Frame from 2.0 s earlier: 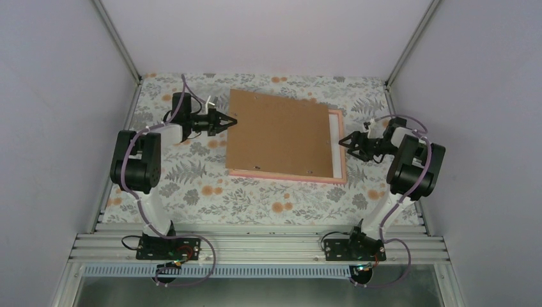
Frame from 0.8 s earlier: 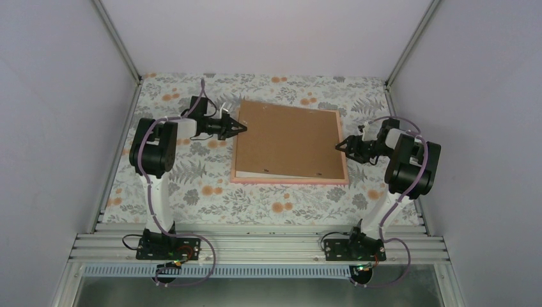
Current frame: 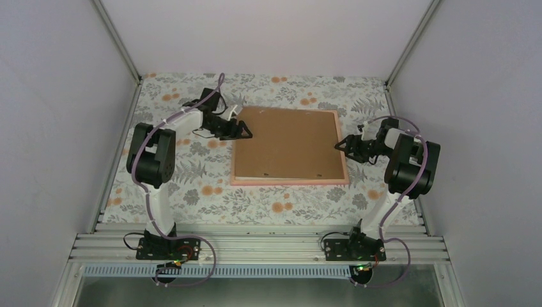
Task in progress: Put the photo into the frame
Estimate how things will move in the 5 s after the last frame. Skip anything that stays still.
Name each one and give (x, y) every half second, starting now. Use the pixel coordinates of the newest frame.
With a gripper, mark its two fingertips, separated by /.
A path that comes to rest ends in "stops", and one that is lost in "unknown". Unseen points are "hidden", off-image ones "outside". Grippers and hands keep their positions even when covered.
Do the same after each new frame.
robot's left gripper: (240, 137)/(252, 136) (223, 128)/(239, 135) (219, 137)/(231, 144) (221, 131)/(233, 140) (215, 121)/(227, 136) (224, 150)/(228, 172) (229, 153)/(231, 174) (229, 158)/(230, 177) (235, 162)/(234, 180) (229, 161)/(229, 176) (230, 128)/(236, 141)
robot's right gripper: (335, 147)/(344, 154) (334, 147)/(342, 154) (329, 149)/(336, 154) (326, 151)/(336, 153) (327, 154)/(338, 154) (333, 157)/(340, 158) stops

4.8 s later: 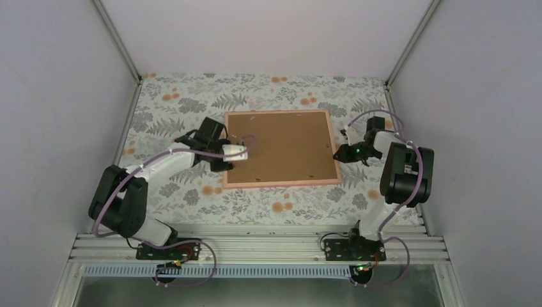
brown backing board: (280, 148) (279, 155) (278, 158) (277, 156) (275, 153) (275, 152) (273, 152) (272, 151) (269, 150) stops
pink wooden picture frame: (280, 148) (279, 155) (278, 158) (277, 156) (275, 153) (275, 152) (273, 152) (272, 151) (269, 150) stops
robot's left gripper: (231, 151)/(233, 165) (224, 116)/(232, 126) (225, 121)/(233, 135) (225, 112)/(234, 126) (209, 103)/(227, 120) (207, 123)/(227, 130) (209, 132)/(231, 137) (211, 133)/(227, 138) (211, 134)/(222, 138) (208, 133)/(219, 140) (209, 132)/(215, 137)
robot's right gripper: (335, 158)/(337, 158) (333, 158)/(337, 157) (308, 120)/(312, 118) (298, 135)/(302, 134) (296, 138)/(305, 134) (282, 148)/(291, 142) (276, 150)/(285, 142) (266, 158)/(274, 150) (263, 159)/(270, 152) stops

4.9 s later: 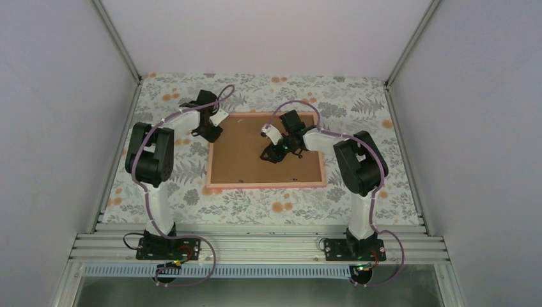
robot's left gripper: (209, 133)/(215, 137) (209, 125)/(221, 140) (236, 172)/(232, 194) (241, 178)/(236, 194) (237, 183)/(235, 188) (237, 175)/(231, 192) (237, 173)/(233, 190) (241, 171)/(237, 189) (247, 173)/(245, 183) stops
robot's right gripper: (263, 159)/(269, 152) (265, 158)/(272, 151) (273, 173)/(278, 167) (272, 173)/(276, 168) (272, 173)/(276, 167) (273, 175)/(279, 167) (289, 191)/(295, 175) (294, 190)/(299, 175) (292, 186)/(296, 171) (292, 183)/(294, 171) (290, 181)/(291, 175)

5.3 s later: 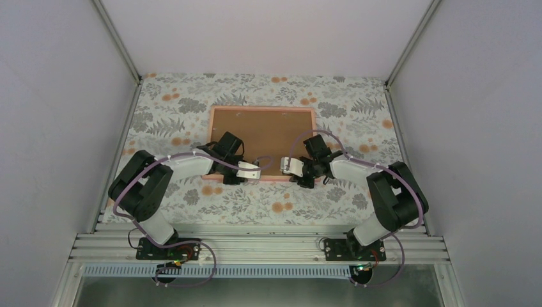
robot's left gripper: (248, 173)/(247, 180) (248, 173)/(247, 180) (247, 156)/(247, 179) (251, 96)/(260, 115) (234, 91)/(245, 104) (235, 102)/(243, 115) (236, 107)/(241, 119) (238, 107)/(243, 119) (241, 108)/(243, 113) stops
robot's right gripper: (290, 181)/(291, 177) (289, 181)/(290, 177) (290, 196)/(291, 183) (292, 144)/(301, 130) (288, 118)/(298, 107) (286, 120)/(295, 109) (287, 123)/(294, 113) (287, 122)/(294, 113) (287, 122)/(294, 113) (287, 122)/(294, 113) (290, 116)/(292, 113)

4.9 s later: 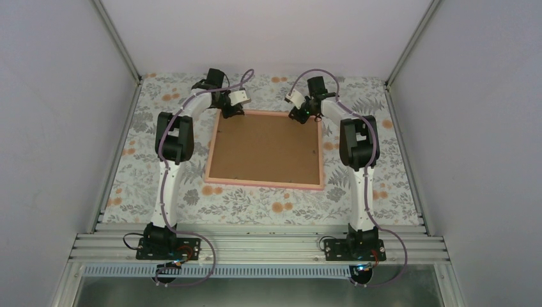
robot's right gripper: (290, 116)/(292, 113) (289, 116)/(292, 113) (288, 116)/(290, 114) (288, 116)/(289, 114) (288, 116)/(289, 114) (287, 117)/(290, 113) (298, 117)/(311, 108) (309, 150)/(326, 147) (311, 150)/(325, 150) (312, 151)/(324, 151) (316, 151)/(320, 151)

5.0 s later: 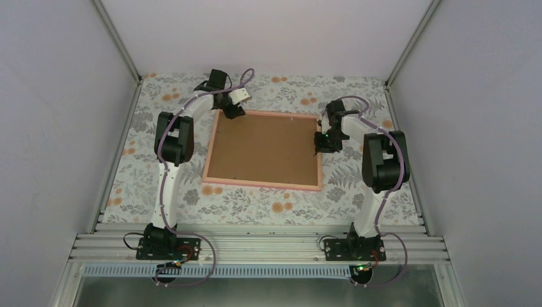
brown backing board: (264, 148) (264, 148) (265, 148) (265, 147) (266, 147) (269, 148) (271, 147) (275, 131) (280, 115) (290, 93) (307, 61)
pink wooden picture frame: (264, 148) (264, 148) (265, 148) (265, 147) (266, 147) (269, 148) (271, 147) (275, 131) (280, 115) (290, 93) (308, 61)
robot's left gripper: (239, 105)/(244, 114) (239, 104)/(244, 114) (238, 102)/(244, 115) (250, 152)/(248, 171) (268, 180)/(267, 190) (270, 179)/(269, 182) (271, 179)/(270, 181) (270, 176)/(270, 179) (260, 126)/(264, 151) (204, 81)/(225, 102) (166, 88)/(192, 100)
robot's right gripper: (316, 151)/(320, 151) (314, 155)/(319, 155) (315, 154)/(320, 154) (311, 144)/(328, 147) (325, 138)/(340, 143) (321, 146)/(331, 156) (317, 149)/(318, 162) (311, 150)/(311, 155) (316, 130)/(316, 132) (329, 94)/(330, 96) (336, 73)/(340, 72)

